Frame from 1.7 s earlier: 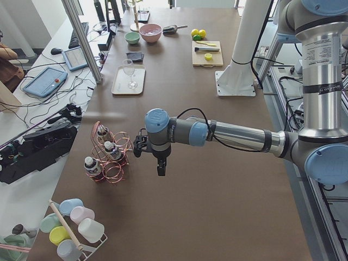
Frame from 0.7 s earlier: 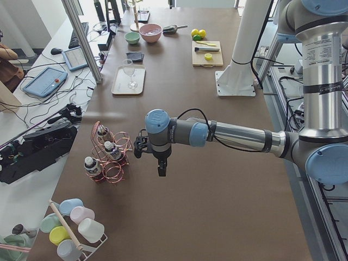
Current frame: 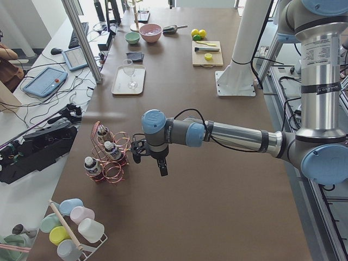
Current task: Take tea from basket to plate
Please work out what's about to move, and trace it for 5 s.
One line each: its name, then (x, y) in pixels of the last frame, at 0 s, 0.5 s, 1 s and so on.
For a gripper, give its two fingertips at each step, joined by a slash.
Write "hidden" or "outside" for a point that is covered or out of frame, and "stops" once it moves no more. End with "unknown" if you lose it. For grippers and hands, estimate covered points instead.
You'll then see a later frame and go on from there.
robot's left gripper: (164, 174)/(160, 156) (159, 163)/(147, 150) (147, 146)/(131, 138) (132, 134)/(113, 128) (112, 133)/(92, 129) (108, 134)/(90, 130) (107, 138)/(89, 133) (107, 138)/(90, 133) (106, 137)/(91, 133) (106, 136)/(93, 133) (102, 136)/(97, 135)

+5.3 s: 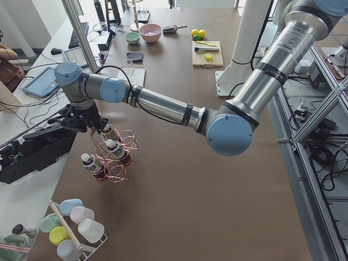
copper wire basket: (114, 155) (134, 134) (153, 112) (168, 97) (178, 85) (189, 74) (182, 70) (183, 70) (185, 71) stops
tea bottle with white cap: (111, 135) (128, 116) (145, 98) (159, 84) (170, 73) (181, 63) (175, 60) (176, 60) (177, 61) (178, 62) (180, 62)
tea bottle with white cap: (119, 152) (139, 131) (159, 110) (174, 95) (184, 84) (195, 73) (189, 70) (189, 70) (191, 70) stops
tea bottle with white cap: (95, 167) (117, 146) (139, 125) (155, 110) (168, 98) (181, 86) (175, 81) (176, 81) (178, 81) stops
robot's left gripper: (100, 133)/(96, 132) (120, 103)/(115, 103) (146, 79)/(142, 79) (165, 66)/(160, 66) (180, 59)/(176, 59) (188, 51)/(185, 51) (185, 46)/(182, 46) (187, 47)/(183, 48) (185, 50)/(182, 50) (187, 50)/(184, 51) (188, 48)/(185, 48)
robot's right gripper: (170, 8)/(169, 3) (170, 8)/(169, 3) (169, 7)/(168, 3) (167, 8)/(164, 4) (166, 12)/(162, 9) (166, 11)/(159, 9) (160, 11)/(151, 8) (159, 18)/(149, 15) (157, 27)/(146, 23) (162, 34)/(151, 31) (166, 34)/(155, 33)

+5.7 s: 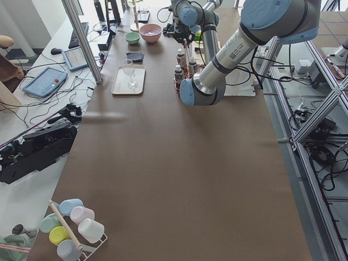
copper wire basket: (188, 71) (188, 71) (188, 71) (188, 71) (188, 71) (188, 71) (188, 71) (188, 71) (188, 71) (186, 70) (180, 72)
tea bottle with white cap: (182, 61) (182, 61) (182, 61) (182, 61) (181, 61) (181, 60) (181, 59) (174, 49) (166, 37) (145, 32) (133, 36)
tea bottle with white cap: (193, 70) (193, 70) (193, 70) (193, 70) (193, 70) (193, 70) (193, 70) (193, 70) (193, 70) (191, 69) (186, 72)
tea bottle with white cap: (179, 79) (179, 79) (179, 79) (179, 79) (180, 79) (180, 79) (181, 79) (181, 79) (180, 79) (179, 80) (173, 83)
robot's right gripper: (179, 36)/(167, 36) (186, 44)/(174, 44) (188, 50)/(176, 49) (187, 53)/(176, 52) (184, 52)/(174, 51) (181, 53)/(175, 52) (178, 50)/(174, 50) (175, 39)/(170, 38) (164, 22)/(160, 21) (144, 12)/(140, 11) (123, 20)/(120, 18)

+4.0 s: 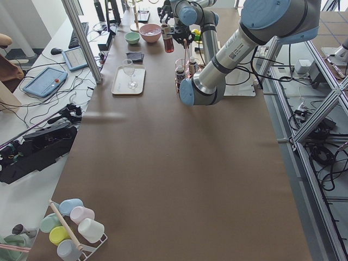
copper wire basket: (188, 71) (186, 70) (181, 72) (171, 77) (162, 83) (159, 103) (147, 119) (131, 133) (120, 144) (111, 153) (106, 154)
tea bottle with white cap: (167, 38) (146, 33) (133, 35) (133, 47) (132, 59) hidden hidden hidden hidden (133, 61) (133, 61)
tea bottle with white cap: (194, 70) (191, 69) (186, 71) (177, 77) (168, 83) (163, 101) (151, 116) (135, 131) (124, 142) (116, 150) (110, 151)
tea bottle with white cap: (181, 79) (179, 80) (174, 82) (163, 88) (153, 94) (147, 114) (133, 131) (115, 145) (102, 157) (93, 166) (87, 168)
robot's left gripper: (188, 49)/(185, 49) (188, 49)/(185, 49) (182, 47)/(179, 47) (177, 48)/(173, 48) (164, 61)/(160, 61) (152, 81)/(148, 82) (136, 94)/(132, 94) (117, 112)/(113, 112) (104, 127)/(100, 126) (95, 135)/(91, 135) (93, 138)/(88, 138)
robot's right gripper: (165, 23)/(160, 22) (146, 12)/(141, 11) (123, 19)/(120, 17) (123, 36)/(121, 34) (128, 46)/(126, 44) (129, 48)/(127, 46) (131, 48)/(127, 44) (132, 47)/(126, 41) (132, 40)/(124, 35) (134, 33)/(127, 30) (144, 23)/(140, 21)

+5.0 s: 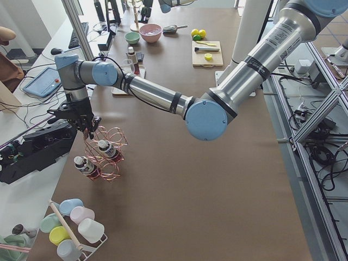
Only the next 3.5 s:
robot's left gripper: (92, 139)/(88, 138) (91, 140)/(87, 140) (92, 142)/(85, 142) (97, 139)/(78, 138) (101, 131)/(82, 129) (135, 142)/(119, 134) (158, 160)/(146, 146) (180, 186)/(170, 167)
robot's right gripper: (144, 22)/(140, 21) (152, 12)/(150, 11) (160, 10)/(161, 7) (171, 8)/(172, 3) (175, 7)/(176, 2) (173, 7)/(175, 2) stops

